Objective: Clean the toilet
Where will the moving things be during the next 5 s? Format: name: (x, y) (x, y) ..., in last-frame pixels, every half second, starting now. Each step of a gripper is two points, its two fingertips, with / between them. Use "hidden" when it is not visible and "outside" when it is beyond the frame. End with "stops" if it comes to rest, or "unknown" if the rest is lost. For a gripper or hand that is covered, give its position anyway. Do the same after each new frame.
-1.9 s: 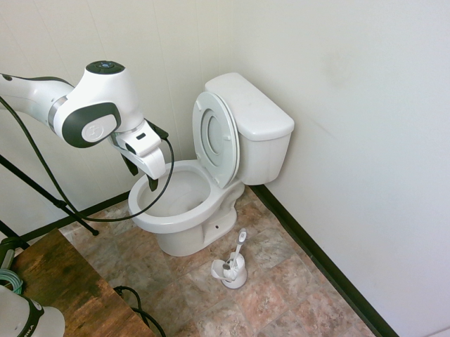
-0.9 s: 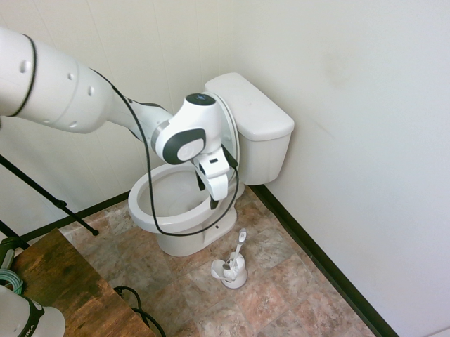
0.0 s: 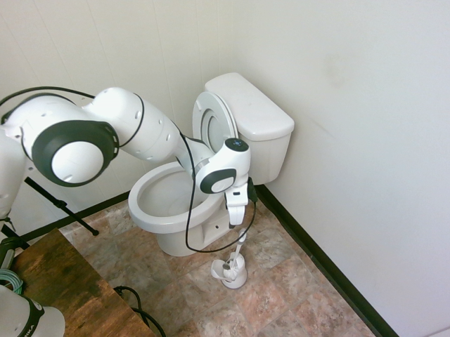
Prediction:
white toilet brush: (234, 257) (234, 257) (234, 257) (234, 257) (234, 257) (234, 256) (235, 256) (232, 259) (229, 264) (226, 269) (218, 254)
robot gripper: (231, 228)/(229, 210) (241, 238)/(239, 220) (243, 243)/(243, 225) (243, 246)/(242, 228) (241, 245)/(240, 229) (239, 238)/(239, 232) (240, 237)/(239, 232) (235, 245)/(234, 240) (229, 257)/(228, 251) (223, 269)/(221, 262) (211, 251)/(209, 245)

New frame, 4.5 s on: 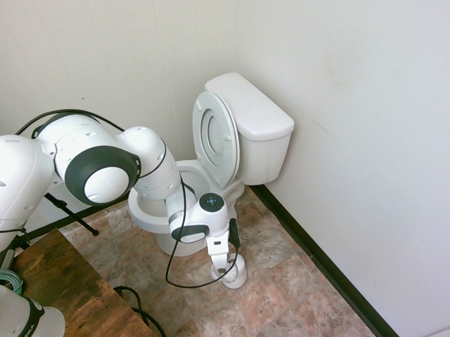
white toilet brush: (226, 270) (217, 253) (209, 237) (195, 219) (171, 199) (160, 171) (167, 164) (169, 164) (180, 173) (180, 176) (181, 178)
robot gripper: (222, 270)/(221, 263) (211, 250)/(209, 243) (199, 231)/(197, 224) (181, 206)/(179, 200) (152, 171)/(151, 165) (140, 142)/(141, 138) (149, 133)/(151, 131) (155, 137)/(157, 134) (168, 147)/(170, 144) (168, 150)/(170, 147) (168, 150)/(170, 148)

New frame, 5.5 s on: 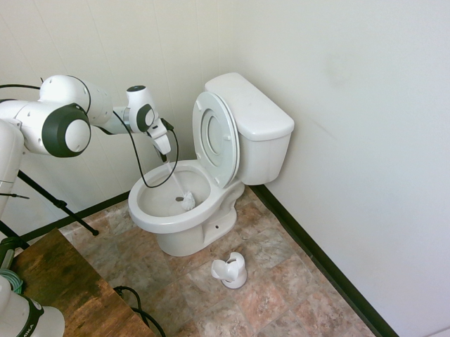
white toilet brush: (180, 187) (184, 192) (189, 191) (188, 185) (178, 185) (181, 188) (188, 186) (206, 204) (217, 225) (223, 239) (222, 251)
robot gripper: (165, 161)/(165, 158) (166, 172)/(167, 168) (174, 173)/(175, 169) (175, 167)/(175, 163) (159, 163)/(160, 159) (162, 168)/(163, 165) (175, 166)/(176, 162) (195, 184)/(195, 179) (210, 206)/(210, 201) (218, 220)/(218, 215) (221, 232)/(221, 227)

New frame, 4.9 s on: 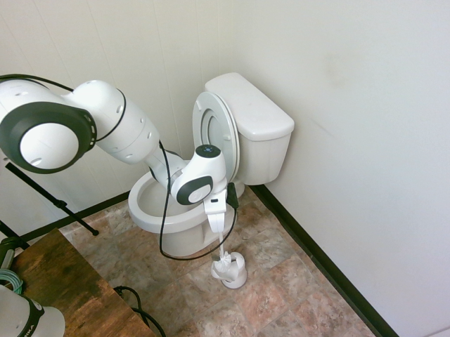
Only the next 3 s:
white toilet brush: (221, 250) (225, 255) (228, 256) (230, 256) stops
robot gripper: (220, 232)/(220, 227) (226, 234)/(226, 229) (229, 235)/(229, 230) (232, 236)/(232, 232) (235, 238)/(234, 231) (238, 241)/(236, 226) (240, 243)/(237, 223)

